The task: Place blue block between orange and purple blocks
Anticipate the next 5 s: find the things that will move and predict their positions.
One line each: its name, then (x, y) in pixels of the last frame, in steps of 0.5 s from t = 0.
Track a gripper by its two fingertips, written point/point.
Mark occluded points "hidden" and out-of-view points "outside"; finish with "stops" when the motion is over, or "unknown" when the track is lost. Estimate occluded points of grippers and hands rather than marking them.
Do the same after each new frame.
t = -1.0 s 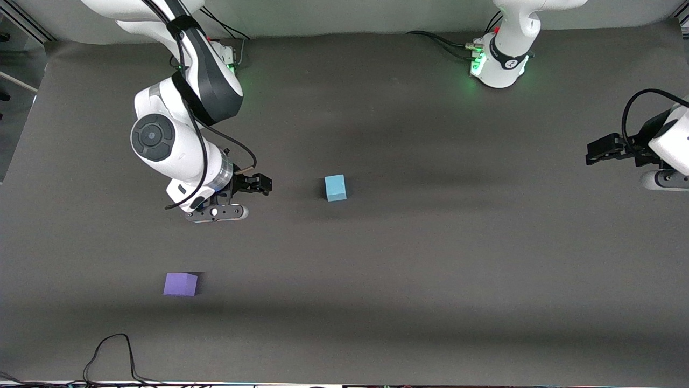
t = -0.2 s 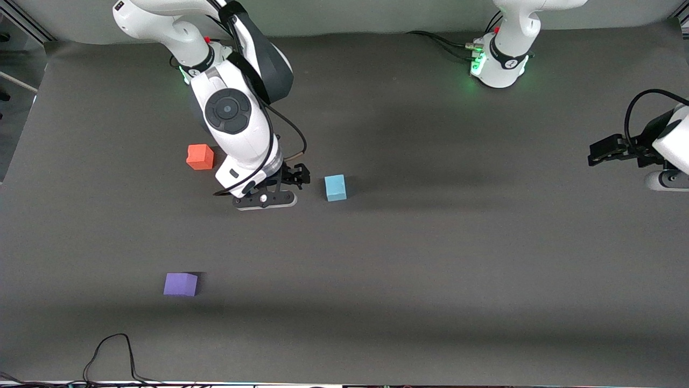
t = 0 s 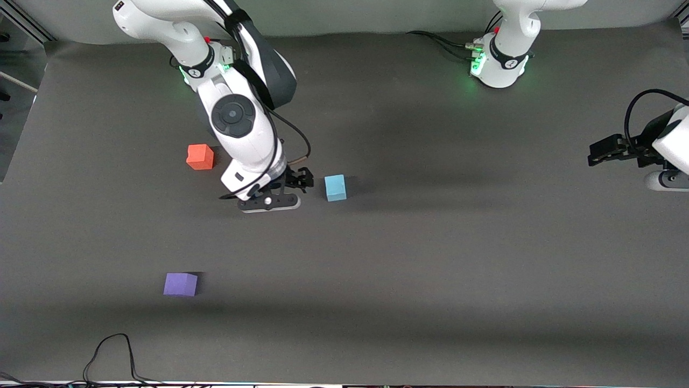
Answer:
light blue block: (335, 188) (335, 188) (335, 188) (335, 188) (336, 188) (278, 195) (199, 204) (190, 212) (191, 218) stops
robot's right gripper: (269, 192)/(303, 189) (313, 190)/(343, 186) (315, 191)/(343, 187) (319, 192)/(346, 189) (324, 190)/(348, 187) (301, 199)/(318, 199) (188, 208)/(205, 208) (178, 214)/(193, 213) (183, 221)/(199, 219) (163, 226)/(190, 222) (114, 213)/(146, 209)

